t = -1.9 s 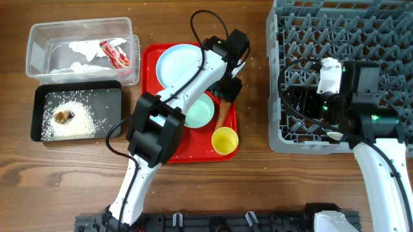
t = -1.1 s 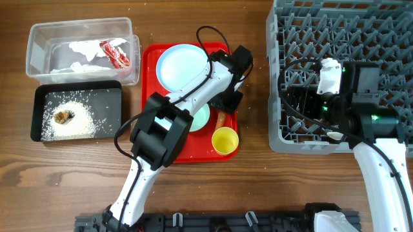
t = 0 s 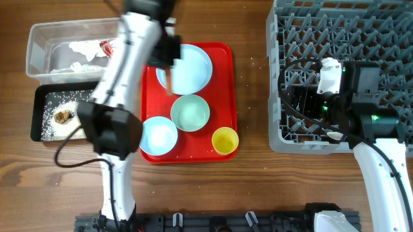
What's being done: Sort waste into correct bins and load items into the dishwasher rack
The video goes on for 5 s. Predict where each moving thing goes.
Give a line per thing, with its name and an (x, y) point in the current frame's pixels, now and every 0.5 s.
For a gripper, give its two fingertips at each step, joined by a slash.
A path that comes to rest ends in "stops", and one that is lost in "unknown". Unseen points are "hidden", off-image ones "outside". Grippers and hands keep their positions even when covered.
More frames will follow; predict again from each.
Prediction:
orange carrot: (168, 76) (86, 76) (74, 106) (82, 113) stops
yellow cup: (225, 140) (225, 140) (225, 140) (225, 140) (225, 140) (225, 140) (225, 140) (225, 140) (225, 140) (225, 138) (225, 115)
robot's left gripper: (166, 67)/(170, 67) (82, 73)/(85, 71) (69, 104)/(73, 101) (74, 112)/(80, 107) (75, 115)/(83, 108) (89, 76)/(110, 67) (184, 77)/(204, 80) (195, 102)/(212, 105) (204, 122)/(220, 127) (215, 135)/(216, 136) (214, 115)/(214, 115)

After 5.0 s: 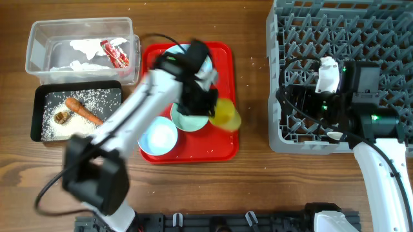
yellow cup: (225, 115) (230, 66) (235, 68) (236, 69) (249, 63) (286, 87) (304, 112) (299, 124) (294, 127) (294, 128) hidden
robot's left gripper: (214, 115)/(214, 115) (219, 69)/(219, 69) (225, 73)/(225, 73) (229, 76)/(229, 76) (229, 78)/(231, 76) (217, 76)/(226, 73) (177, 78)/(197, 76) (174, 78)/(196, 76) (174, 79)/(197, 76) (124, 65)/(151, 54) (81, 82)/(110, 61)
robot's right gripper: (277, 93)/(306, 94) (258, 82)/(271, 64) (238, 88)/(245, 65) (239, 81)/(242, 63) (253, 74)/(257, 58) (291, 76)/(303, 77) (318, 110)/(340, 119) (293, 118)/(315, 123) (292, 107)/(321, 114) (244, 91)/(268, 90) (199, 101)/(218, 100)

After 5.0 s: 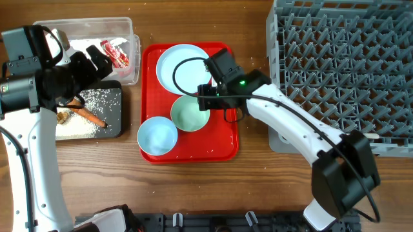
mint green bowl: (190, 113) (190, 113) (194, 111) (271, 52) (324, 13) (310, 32) (298, 47) (291, 55) stops
light blue bowl: (157, 136) (157, 136) (157, 136) (157, 136) (157, 136) (157, 136) (157, 136) (157, 136) (157, 136) (158, 135) (220, 111)
robot's right gripper: (199, 101)/(218, 100) (207, 110)/(216, 110) (212, 113)/(212, 113) (319, 39)/(319, 39) (334, 7)/(335, 7) (312, 19)/(313, 19) (279, 27)/(293, 15) (235, 55)/(250, 40) (172, 88)/(195, 80) (169, 134)/(180, 133) (191, 119)/(191, 119)

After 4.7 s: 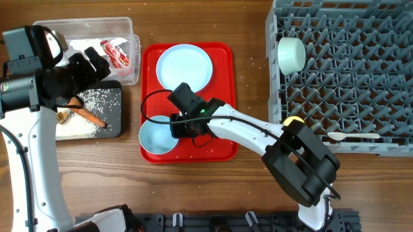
light blue bowl: (159, 135) (262, 94) (322, 69) (321, 67) hidden (324, 75) (315, 77) (306, 77) (314, 75) (306, 89) hidden
robot's right gripper: (175, 132)/(178, 132) (240, 83)/(240, 83) (358, 81)/(358, 81) (340, 65)/(340, 65) (323, 68)/(323, 68) (332, 60)/(332, 60) (318, 63)/(318, 63) (296, 65)/(296, 64) (317, 59)/(317, 59) (305, 82)/(309, 75) (286, 77)/(306, 53)

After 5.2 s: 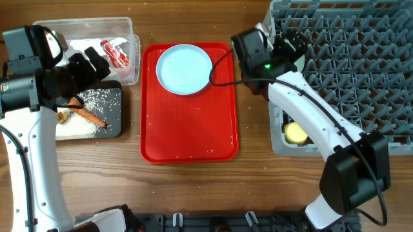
light blue plate: (184, 69) (184, 69) (184, 69) (184, 69) (185, 76) (207, 67) (288, 25) (333, 27) (337, 36) (329, 43) (329, 49)
robot's right gripper: (278, 58)/(302, 36) (184, 81)/(207, 62) (190, 31)/(217, 30) (205, 70)/(213, 71) (212, 83)/(212, 83) (221, 72)/(221, 72) (340, 23)/(340, 23) (392, 15)/(393, 15) (367, 17)/(368, 16) (354, 21)/(355, 21) (350, 41)/(350, 41)

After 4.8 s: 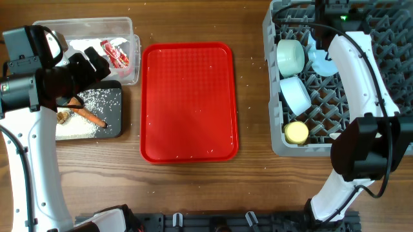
light blue plate: (329, 46) (330, 52) (331, 57) (332, 62) stops
robot's right gripper: (351, 31)/(352, 30) (330, 50)/(365, 35) (296, 31)/(337, 20) (263, 50)/(292, 40) (249, 66)/(277, 56) (251, 71)/(282, 64) (267, 69)/(302, 74) (304, 57)/(351, 49) (299, 107)/(336, 103) (293, 118)/(325, 116) (292, 119)/(324, 117)

